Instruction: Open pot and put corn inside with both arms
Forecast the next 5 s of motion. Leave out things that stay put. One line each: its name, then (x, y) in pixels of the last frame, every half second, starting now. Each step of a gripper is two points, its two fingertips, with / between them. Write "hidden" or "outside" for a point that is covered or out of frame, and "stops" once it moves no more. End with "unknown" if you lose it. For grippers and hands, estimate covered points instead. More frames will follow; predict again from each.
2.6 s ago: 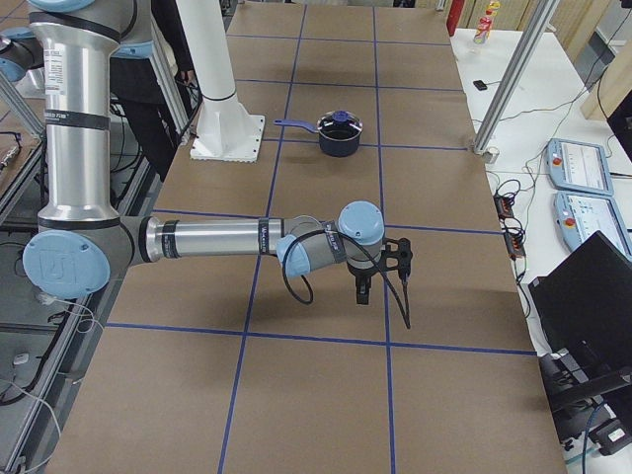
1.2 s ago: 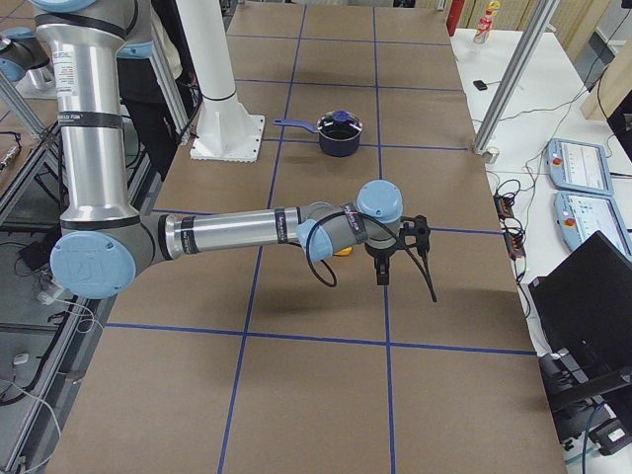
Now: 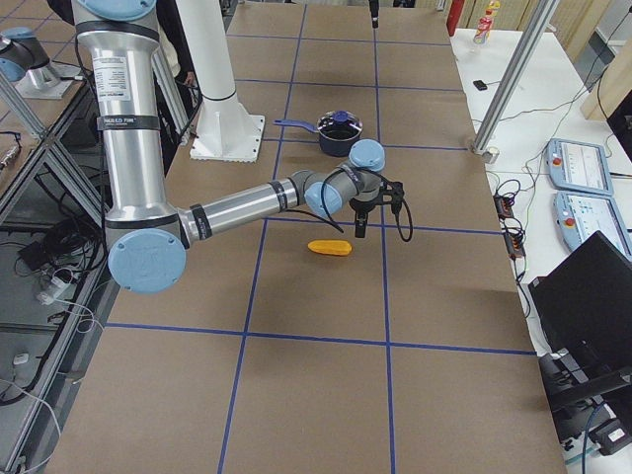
yellow corn cob: (330, 247) (330, 247) (330, 247) (330, 247) (330, 247) (332, 242) (335, 237) (338, 234) (341, 232) (345, 230) (348, 227)
left gripper: (375, 28)/(375, 24) (364, 50)/(364, 45) (358, 67)/(358, 62) (356, 82)/(356, 78) (354, 98)/(354, 93) (352, 107)/(352, 102) (350, 116)/(350, 110) (349, 121)/(349, 115) stops
right gripper: (359, 238)/(360, 229) (346, 247)/(347, 239) (339, 253)/(340, 244) (335, 256)/(336, 246) (331, 259)/(332, 249) (333, 253)/(334, 244) (336, 246)/(337, 239) (339, 242)/(340, 235) (343, 240)/(344, 233) (346, 237)/(347, 231) (349, 235)/(350, 228)

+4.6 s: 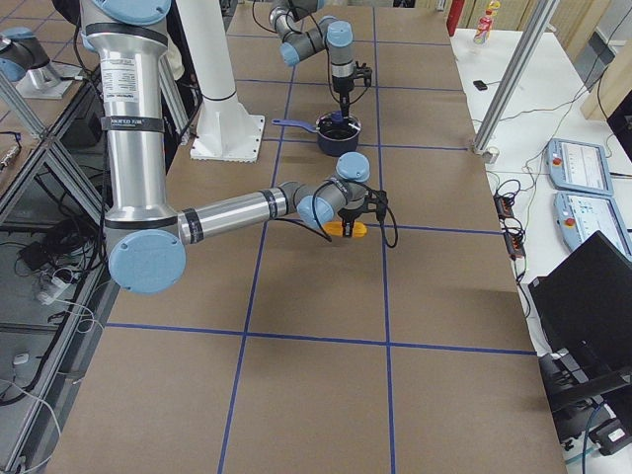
yellow corn cob: (346, 229) (348, 227) (348, 227) (348, 227) (348, 227) (348, 227) (354, 213) (359, 188) (360, 154) (353, 130) (347, 122)
glass lid with blue knob: (339, 122) (339, 122) (339, 122) (339, 122) (337, 121) (336, 119) (334, 103) (337, 86) (344, 69) hidden hidden
left gripper: (346, 121)/(346, 117) (346, 121)/(346, 117) (344, 121)/(344, 117) (342, 121)/(342, 116) (339, 118)/(339, 114) (336, 115)/(336, 111) (333, 100)/(333, 96) (335, 82)/(335, 78) (342, 65)/(342, 61) (349, 56)/(349, 52) (350, 54)/(350, 50)
right gripper: (347, 237)/(348, 230) (349, 235)/(350, 228) (349, 235)/(350, 228) (349, 235)/(350, 228) (349, 235)/(350, 229) (349, 236)/(351, 229) (356, 222)/(357, 215) (359, 196)/(362, 189) (359, 161)/(363, 155) (351, 137)/(354, 131) (344, 128)/(348, 123)

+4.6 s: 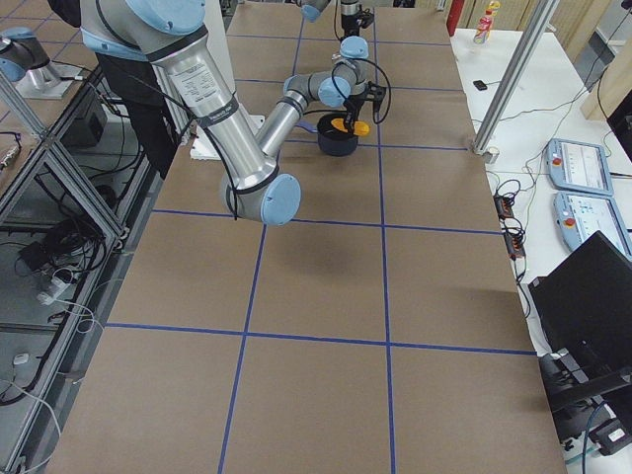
yellow corn cob: (351, 126) (346, 121) (342, 117) (341, 118) (341, 120) (340, 121) (339, 121) (339, 129) (339, 136) hidden hidden
left gripper: (350, 54)/(350, 50) (350, 54)/(350, 50) (351, 53)/(351, 49) (351, 54)/(351, 49) (351, 54)/(351, 49) (351, 54)/(351, 49) (352, 52)/(352, 47) (355, 45)/(359, 39) (360, 35)/(368, 28) (373, 13)/(382, 7) outside
right gripper: (349, 132)/(353, 127) (343, 127)/(347, 122) (339, 122)/(343, 118) (338, 123)/(342, 119) (338, 125)/(342, 121) (337, 126)/(341, 121) (336, 127)/(341, 121) (350, 133)/(354, 127) (371, 146)/(374, 139) (404, 186)/(407, 179) (401, 219)/(404, 212)

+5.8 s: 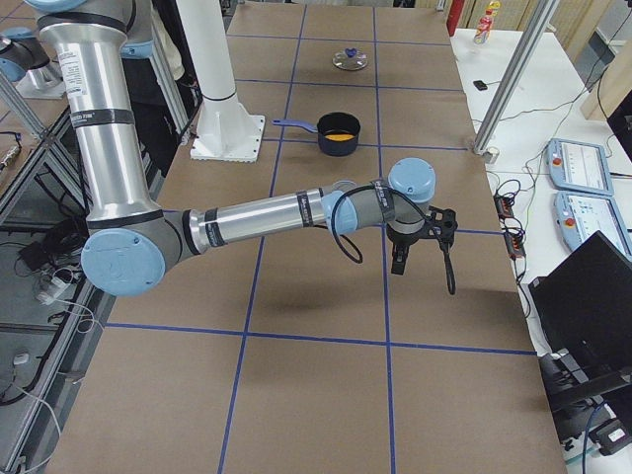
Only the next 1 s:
right gripper: (397, 275)/(399, 266) (388, 290)/(390, 280) (380, 305)/(382, 295)

